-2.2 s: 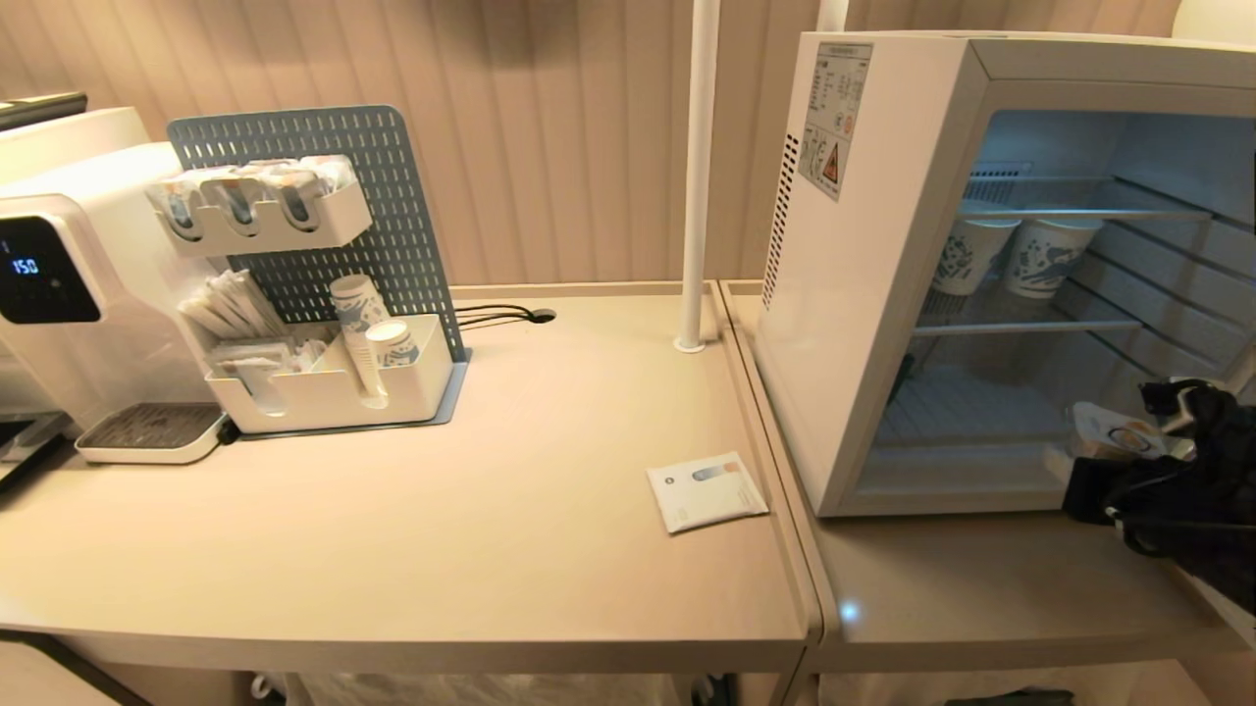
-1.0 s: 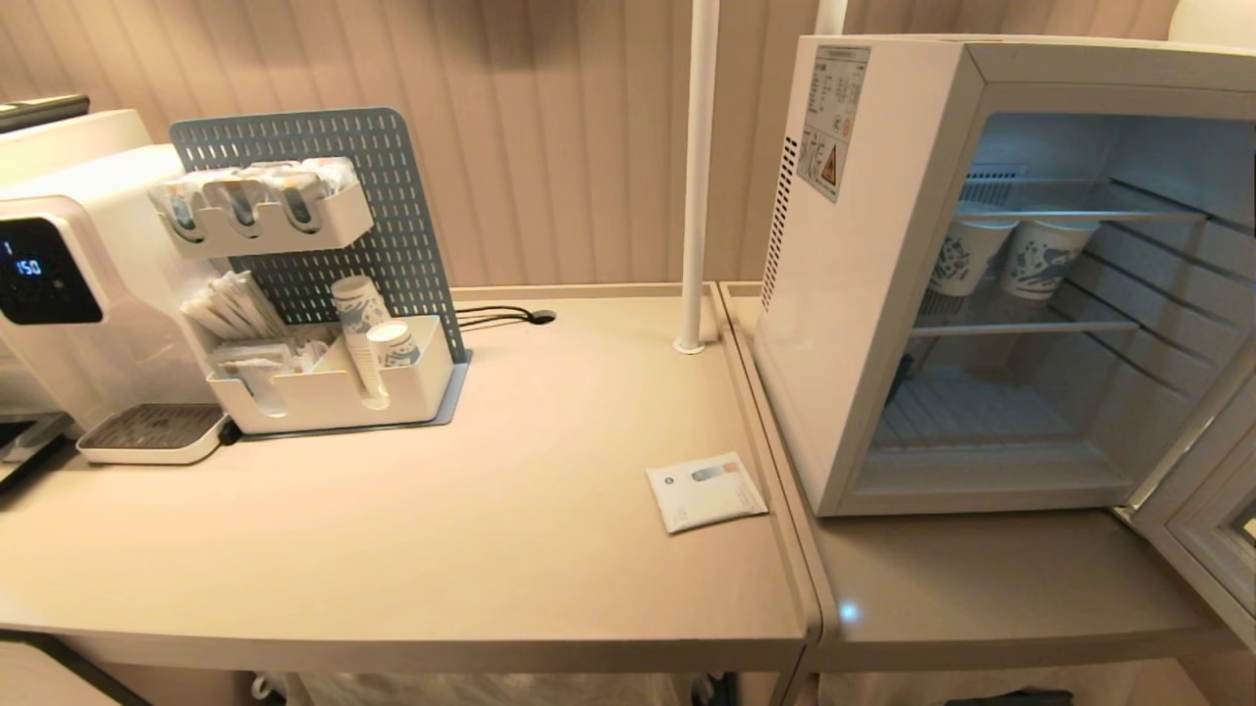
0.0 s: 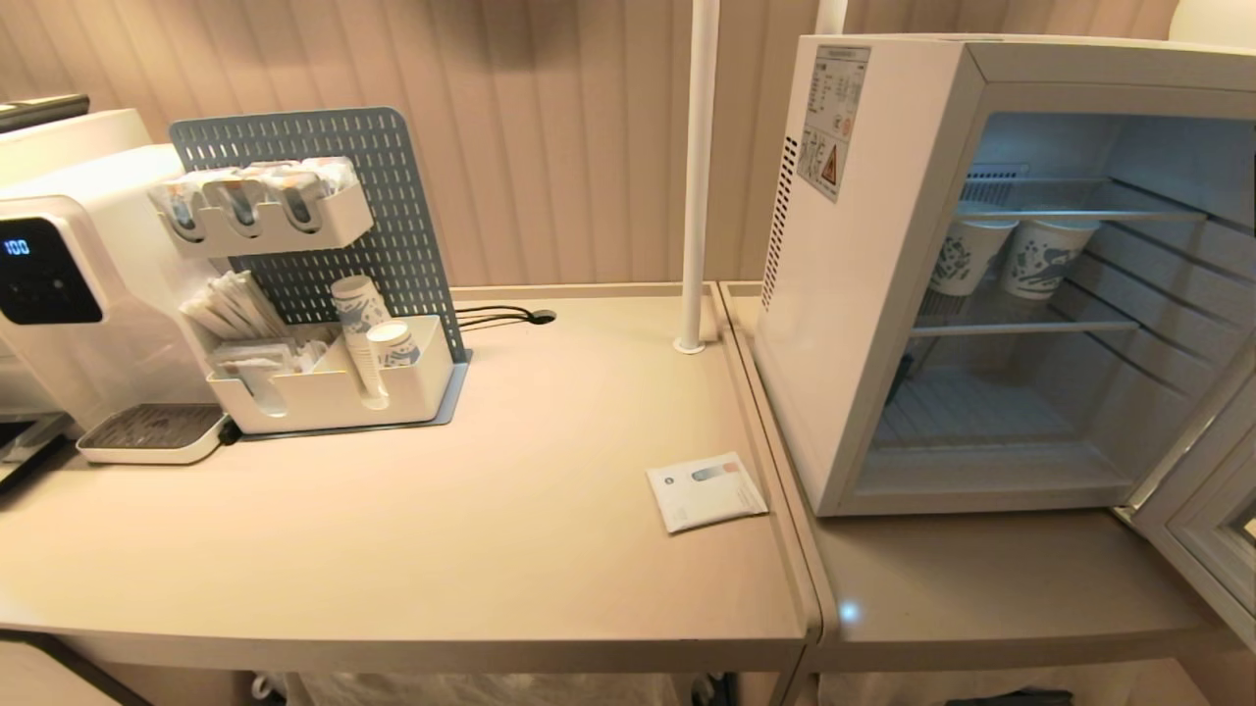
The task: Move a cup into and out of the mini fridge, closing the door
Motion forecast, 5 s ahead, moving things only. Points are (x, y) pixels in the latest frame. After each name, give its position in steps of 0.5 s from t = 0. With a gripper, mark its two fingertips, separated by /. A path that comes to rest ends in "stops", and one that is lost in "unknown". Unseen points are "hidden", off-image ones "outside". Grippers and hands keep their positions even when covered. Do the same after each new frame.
small white sealed cup: hidden hidden hidden hidden hidden hidden hidden (1013, 533) (916, 522) (801, 496) (779, 480)
robot's right gripper: outside outside outside outside outside outside outside (1093, 572)/(1132, 567) (864, 571)/(889, 559) (771, 508)/(796, 494) (757, 513)/(782, 500)

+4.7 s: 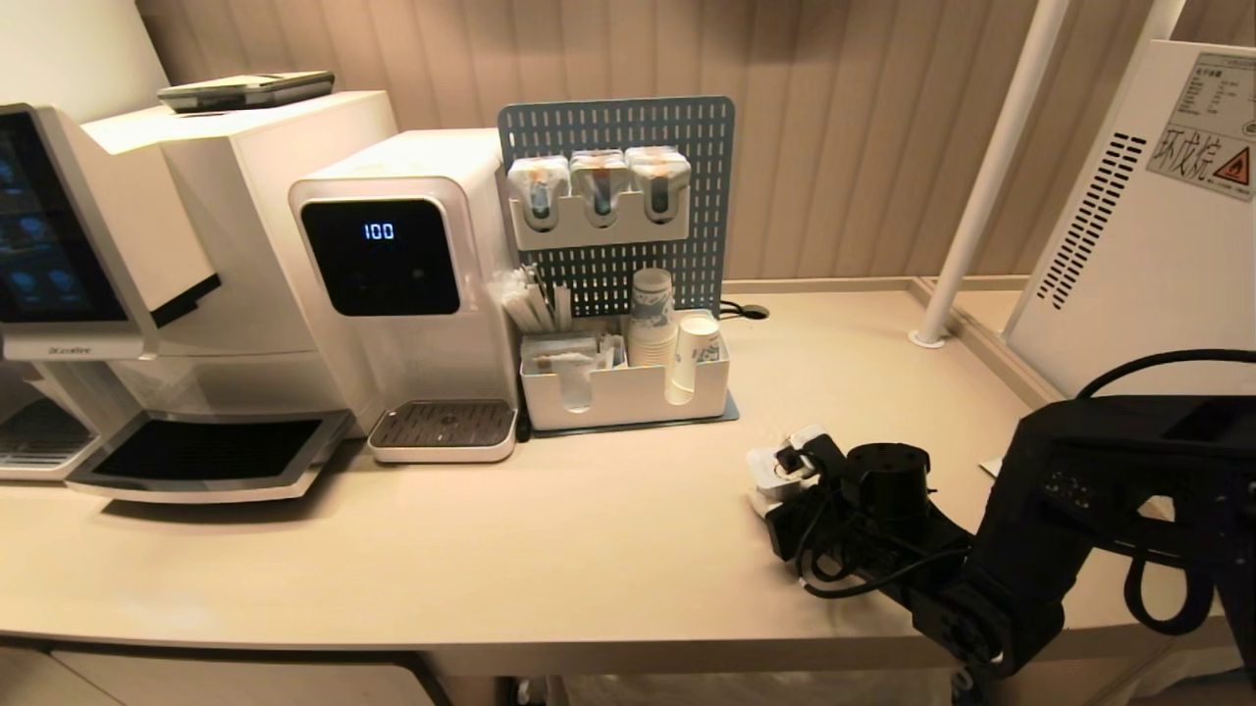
small white sealed cup: (781, 482) (777, 479) (779, 481) (786, 487) (787, 488) (787, 488) (787, 488) (787, 488) (787, 488) (782, 476) (766, 441)
robot's right gripper: (762, 505)/(787, 492) (756, 522)/(781, 508) (763, 525)/(789, 512) (764, 536)/(795, 520) (772, 557)/(812, 535) (826, 592)/(883, 559) (988, 497)/(1024, 488) outside outside outside outside

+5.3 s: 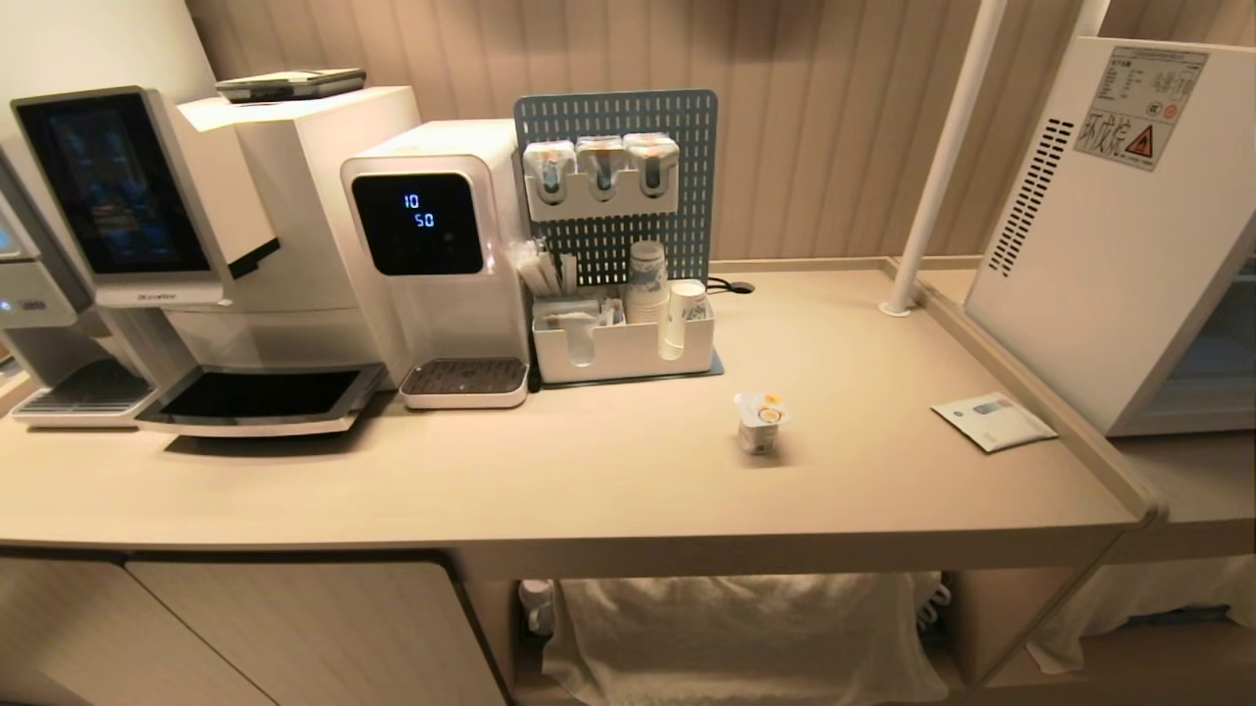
small white sealed cup: (757, 422) (744, 398) (709, 385) (642, 386) (575, 388) (509, 389) (444, 391) (380, 393) (315, 396) (252, 398) (201, 398)
glass mini fridge door: hidden hidden hidden hidden hidden (1203, 360) (1165, 353) (1127, 346) (1080, 345) (1021, 350) (962, 352)

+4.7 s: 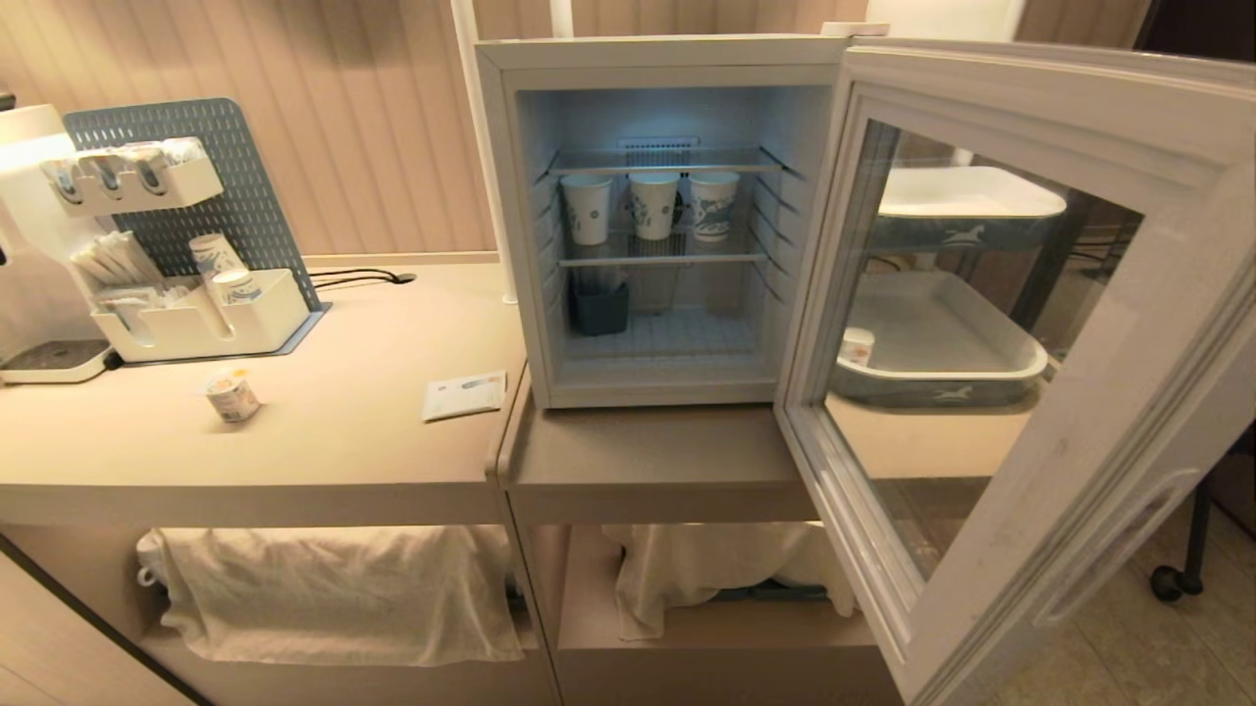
small white sealed cup: (232, 398) (186, 398) stops
glass mini fridge door: (1001, 351) (942, 353) (934, 353) (931, 353) (746, 343) (622, 314) (581, 293) (575, 263) (593, 239) stops
robot's right gripper: outside outside (1169, 577)/(1171, 578) (922, 480)/(922, 482) (782, 484)/(784, 485) (700, 452)/(702, 452) (650, 416)/(653, 415) (664, 356)/(666, 356) (652, 353)/(655, 353) (643, 343)/(646, 343) (650, 339)/(653, 338)

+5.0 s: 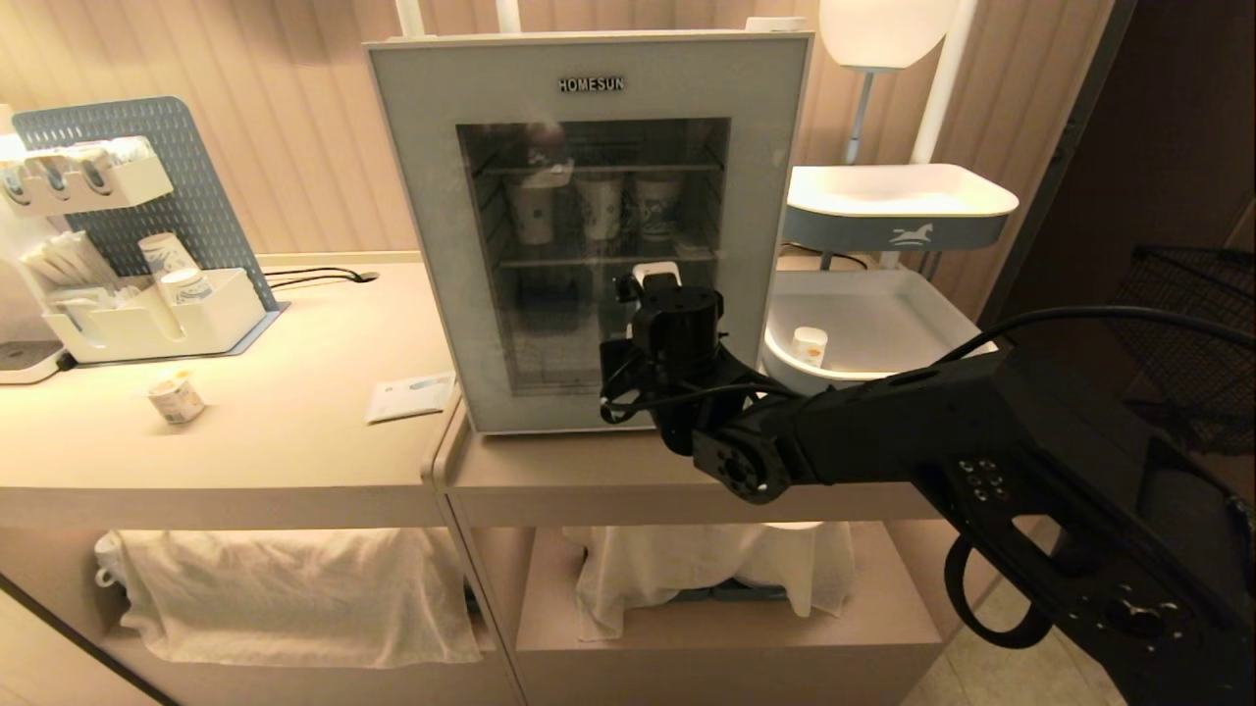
robot's right gripper: (650, 339)/(653, 338) (658, 333)/(661, 333) (683, 327)/(685, 326) (904, 217)/(907, 216) outside outside outside stops

